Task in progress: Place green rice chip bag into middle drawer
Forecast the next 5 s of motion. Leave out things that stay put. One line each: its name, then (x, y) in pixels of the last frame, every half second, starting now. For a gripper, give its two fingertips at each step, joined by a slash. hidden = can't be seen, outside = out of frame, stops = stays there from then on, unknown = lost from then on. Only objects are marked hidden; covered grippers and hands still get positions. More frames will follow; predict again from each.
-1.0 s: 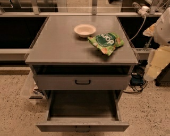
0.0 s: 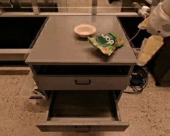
green rice chip bag: (106, 43) (105, 43) (104, 42) (102, 41) (102, 41) (102, 41) (101, 41) (101, 42) (101, 44) (104, 47) (105, 46)
robot gripper: (140, 64)/(138, 27) (126, 56)/(125, 26) (113, 57)/(111, 31) (105, 57)/(102, 35) (103, 54)/(101, 36) (103, 50)/(102, 40) (103, 49)/(102, 41) (103, 49)/(102, 41) (104, 49)/(103, 41) (109, 49)/(108, 41) (110, 48)/(109, 41)

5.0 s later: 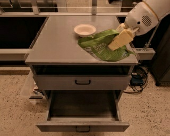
green rice chip bag: (105, 46) (103, 46) (103, 58) (103, 73) (103, 89) (103, 105) (103, 110) (102, 110) (101, 108) (99, 109) (99, 110)
robot gripper: (110, 48)/(109, 41) (109, 49)/(108, 42) (108, 62)/(108, 55) (107, 78)/(108, 71) (106, 93)/(106, 87) (104, 108)/(104, 103) (103, 112)/(103, 108) (103, 112)/(103, 107) (101, 110)/(101, 106) (99, 110)/(99, 106) (99, 110)/(99, 107)

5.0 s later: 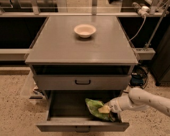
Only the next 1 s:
robot gripper: (99, 110)/(99, 107) (98, 111)/(98, 106) (96, 113)/(97, 105)

